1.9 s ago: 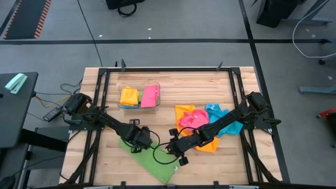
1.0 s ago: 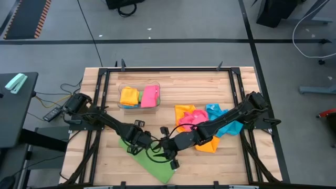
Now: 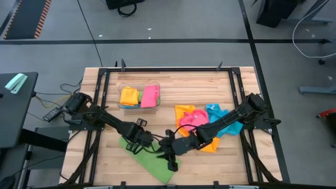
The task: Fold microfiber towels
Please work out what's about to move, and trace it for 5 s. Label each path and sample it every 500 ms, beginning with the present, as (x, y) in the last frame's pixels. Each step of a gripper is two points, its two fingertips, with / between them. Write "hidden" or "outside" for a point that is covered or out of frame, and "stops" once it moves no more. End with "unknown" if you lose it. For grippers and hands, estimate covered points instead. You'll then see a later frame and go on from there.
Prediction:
green microfiber towel: (150, 156) (150, 156) (150, 156) (150, 156) (150, 156) (150, 156) (150, 156) (150, 156) (149, 155) (147, 152) (146, 151)
robot's left gripper: (141, 135)/(140, 137) (134, 132)/(133, 133) (135, 132)/(135, 134) (135, 132)/(135, 134) (133, 128)/(131, 132) (134, 127)/(132, 132) (135, 133)/(135, 133) (135, 133)/(135, 133) (127, 126)/(126, 126) (127, 123)/(127, 126) (123, 118)/(122, 125)
robot's right gripper: (156, 156)/(156, 150) (155, 150)/(155, 145) (156, 147)/(156, 142) (162, 150)/(162, 145) (165, 155)/(166, 150) (165, 157)/(165, 151) (166, 158)/(166, 152) (166, 156)/(166, 150) (172, 158)/(171, 153) stops

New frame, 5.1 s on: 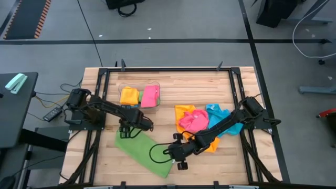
green microfiber towel: (145, 151) (145, 151) (145, 151) (145, 151) (145, 151) (145, 151) (145, 151) (148, 150) (160, 149) (170, 149) (166, 149)
robot's left gripper: (122, 119)/(122, 126) (142, 137)/(141, 143) (142, 142)/(142, 149) (143, 142)/(142, 149) (143, 143)/(142, 149) (144, 143)/(143, 149) (144, 143)/(143, 149) (144, 145)/(144, 151) (143, 148)/(142, 153) (149, 147)/(148, 152) (145, 150)/(144, 154)
robot's right gripper: (171, 157)/(171, 152) (171, 161)/(170, 156) (173, 161)/(170, 154) (173, 161)/(171, 154) (175, 161)/(172, 155) (176, 160)/(172, 155) (174, 160)/(172, 157) (176, 158)/(176, 158) (191, 154)/(191, 154) (195, 150)/(195, 150) (184, 151)/(184, 151)

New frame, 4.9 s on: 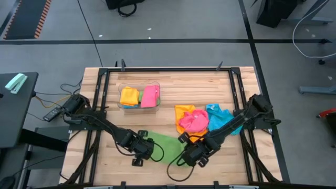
green microfiber towel: (167, 149) (162, 149) (161, 148) stops
robot's left gripper: (147, 149)/(146, 154) (142, 150)/(141, 155) (143, 151)/(142, 155) (143, 151)/(143, 156) (144, 152)/(143, 156) (144, 152)/(143, 156) (143, 152)/(143, 156) (135, 153)/(134, 157) stops
robot's right gripper: (186, 151)/(186, 151) (175, 149)/(175, 149) (171, 147)/(171, 147) (170, 146)/(170, 146) (169, 145)/(169, 144) (169, 145)/(168, 144) (167, 141)/(166, 135) (167, 147)/(164, 141) (167, 147)/(164, 142) (166, 140)/(165, 135) (164, 137)/(163, 132)

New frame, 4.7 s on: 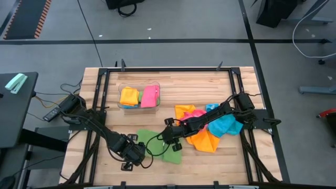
robot's left gripper: (135, 154)/(134, 158) (133, 144)/(133, 148) (131, 144)/(130, 146) (134, 144)/(133, 147) (135, 142)/(134, 148) (137, 146)/(136, 151) (142, 148)/(142, 153) (150, 147)/(150, 152) (142, 145)/(141, 150) (141, 144)/(140, 151) (144, 151)/(142, 157)
robot's right gripper: (166, 139)/(165, 134) (166, 137)/(165, 131) (164, 144)/(162, 137) (167, 146)/(165, 140) (169, 149)/(167, 142) (170, 147)/(169, 141) stops

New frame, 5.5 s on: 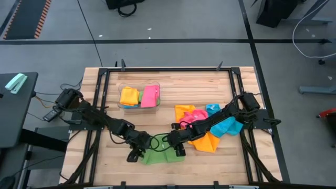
robot's left gripper: (145, 153)/(144, 158) (146, 148)/(145, 153) (145, 152)/(144, 156) (146, 154)/(146, 157) (147, 157)/(147, 157) (145, 162)/(145, 162) (138, 164)/(138, 165) (136, 164)/(137, 165) (135, 161)/(135, 162) (138, 156)/(139, 162) (152, 156)/(152, 162)

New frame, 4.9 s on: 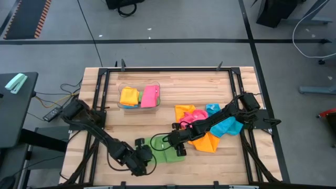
robot's left gripper: (150, 155)/(150, 161) (153, 156)/(154, 162) (153, 158)/(153, 160) (150, 155)/(150, 155) (142, 148)/(142, 148) (139, 142)/(139, 142) (136, 142)/(136, 142) (138, 141)/(138, 147) (143, 145)/(143, 151) (146, 146)/(147, 151) (147, 146)/(147, 150)
robot's right gripper: (171, 146)/(170, 139) (171, 146)/(170, 139) (171, 146)/(170, 139) (171, 146)/(170, 139) (171, 146)/(170, 139) (171, 146)/(170, 139) (171, 146)/(170, 139) (170, 146)/(169, 140) (164, 144)/(163, 138) (161, 145)/(160, 139) (160, 142)/(159, 137)

